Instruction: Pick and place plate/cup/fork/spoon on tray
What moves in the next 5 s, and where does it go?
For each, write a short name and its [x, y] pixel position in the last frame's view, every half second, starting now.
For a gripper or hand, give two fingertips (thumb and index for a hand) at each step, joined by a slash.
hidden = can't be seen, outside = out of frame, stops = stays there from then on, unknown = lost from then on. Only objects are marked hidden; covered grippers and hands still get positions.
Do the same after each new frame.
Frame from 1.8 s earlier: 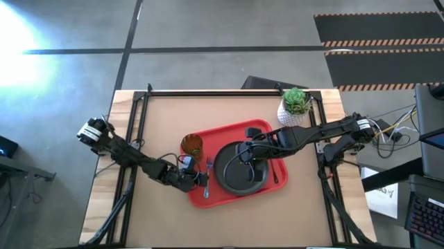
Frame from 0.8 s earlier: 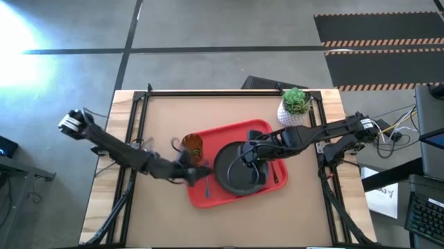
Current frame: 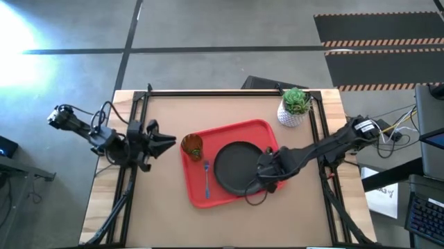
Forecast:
red tray: [234, 163] [234, 163] [234, 163] [234, 163] [234, 163] [234, 165] [234, 170] [234, 177] [233, 179] stops
black plate: [241, 168] [241, 168] [241, 168] [241, 168] [241, 168] [241, 170] [241, 176] [239, 184] [239, 186] [239, 189] [239, 190]
translucent green cup: [192, 147] [192, 147] [192, 147] [192, 147] [192, 147] [193, 148] [193, 152] [192, 157] [192, 158] stops
blue fork: [207, 178] [207, 178] [207, 178] [207, 178] [207, 178] [207, 179] [206, 184] [204, 191] [203, 192] stops
metal spoon: [273, 164] [273, 164] [273, 164] [273, 164] [273, 164] [273, 166] [273, 174] [273, 184] [272, 186] [272, 189] [272, 191]
robot's left gripper: [174, 138]/[173, 140] [171, 141]/[171, 144] [174, 142]/[173, 145] [174, 142]/[173, 145] [175, 142]/[174, 145] [175, 143]/[174, 146] [175, 144]/[175, 146] [175, 144]/[175, 147] [176, 147]/[175, 150] stops
robot's right gripper: [268, 174]/[268, 174] [272, 161]/[272, 161] [279, 143]/[279, 143] [252, 121]/[252, 121] [230, 113]/[230, 113] [235, 120]/[235, 120] [235, 123]/[235, 123] [231, 135]/[231, 135] [230, 133]/[230, 133] [225, 137]/[225, 137] [218, 145]/[218, 145]

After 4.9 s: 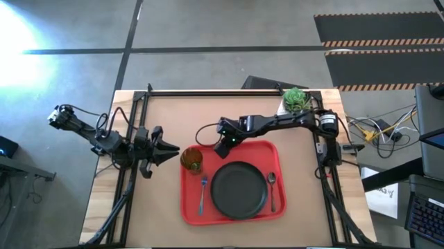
red tray: [232, 183] [232, 183] [232, 180] [232, 175] [231, 170] stops
black plate: [239, 190] [239, 190] [238, 187] [238, 183] [238, 178] stops
translucent green cup: [192, 160] [192, 160] [192, 157] [193, 152] [193, 147] stops
blue fork: [203, 195] [203, 195] [202, 192] [202, 186] [202, 181] stops
metal spoon: [272, 191] [272, 191] [272, 189] [271, 185] [271, 182] stops
robot's left gripper: [178, 148]/[177, 151] [178, 148]/[177, 151] [178, 149]/[178, 151] [178, 149]/[177, 152] [178, 149]/[178, 152] [179, 149]/[178, 152] [179, 150]/[178, 153] [178, 150]/[178, 153] [178, 150]/[177, 153] [178, 145]/[179, 147] [181, 131]/[184, 137]
robot's right gripper: [220, 144]/[220, 144] [216, 151]/[216, 151] [214, 144]/[214, 144] [215, 135]/[215, 135] [214, 137]/[214, 137] [218, 160]/[218, 160] [218, 172]/[218, 172] [212, 185]/[212, 184] [208, 184]/[208, 184] [204, 179]/[204, 179] [208, 170]/[208, 170]

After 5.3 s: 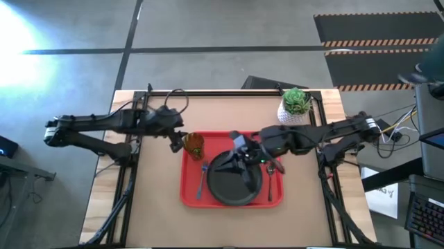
translucent green cup: [194, 146] [194, 146] [194, 146] [195, 145] [201, 143] [206, 141] [202, 139] stops
robot's left gripper: [183, 125]/[187, 132] [189, 125]/[192, 132] [188, 127]/[191, 134] [190, 130]/[192, 136] [201, 130]/[201, 130] [207, 133]/[207, 133] [203, 129]/[203, 129] [200, 129]/[200, 129] stops
robot's right gripper: [221, 166]/[221, 166] [227, 171]/[227, 171] stops

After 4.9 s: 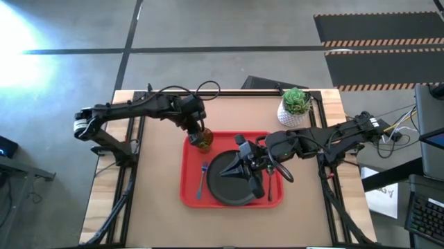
robot's left gripper: [199, 127]/[200, 130] [196, 125]/[197, 128] [185, 125]/[186, 128] [178, 126]/[179, 128] [175, 125]/[176, 127] [178, 126]/[179, 128] [178, 125]/[178, 126] [176, 124]/[176, 126] [165, 122]/[165, 124] [161, 119]/[162, 120] [166, 119]/[167, 121]
robot's right gripper: [227, 172]/[227, 172] [227, 173]/[227, 172] [229, 175]/[229, 175] [229, 181]/[229, 180] [232, 192]/[232, 192] [238, 192]/[238, 192] [249, 187]/[249, 187] [215, 189]/[215, 189] [207, 181]/[207, 181] [232, 188]/[232, 188] [250, 186]/[250, 186]

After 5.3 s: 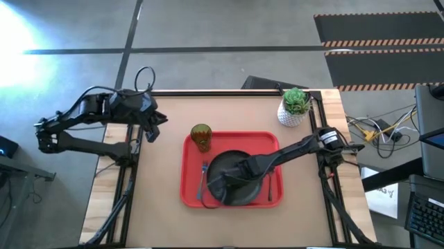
human hand: outside outside outside outside outside outside [91, 26]/[97, 30] [68, 109]/[59, 118] outside outside outside
robot's left gripper: [165, 117]/[165, 119] [153, 116]/[154, 118] [150, 115]/[151, 117] [153, 116]/[154, 117] [155, 115]/[156, 117] [156, 115]/[157, 117] [157, 115]/[158, 117] [152, 135]/[153, 135] [183, 170]/[183, 170] [201, 181]/[201, 181] [205, 184]/[205, 184]
robot's right gripper: [226, 188]/[226, 188] [206, 187]/[206, 187] [234, 181]/[234, 181] [245, 186]/[245, 186] [244, 180]/[244, 180] [257, 175]/[257, 175] [274, 190]/[274, 190] [273, 172]/[273, 172] [274, 156]/[274, 156] stops

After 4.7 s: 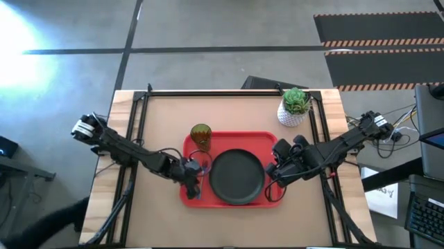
robot's left gripper: [200, 183]/[200, 183] [206, 183]/[206, 183] [205, 184]/[205, 184] [200, 182]/[200, 182] [205, 180]/[205, 180] [215, 158]/[215, 158] [180, 123]/[180, 123] [165, 115]/[165, 115] [148, 108]/[148, 108] [144, 127]/[144, 127] [140, 143]/[140, 143]
robot's right gripper: [274, 156]/[274, 156] [274, 157]/[274, 157] [274, 157]/[274, 157] [274, 157]/[274, 157] [274, 157]/[274, 157] [265, 155]/[265, 155] [271, 141]/[271, 141] [273, 142]/[273, 142] [293, 123]/[293, 123] [302, 143]/[302, 142] [298, 162]/[298, 161]

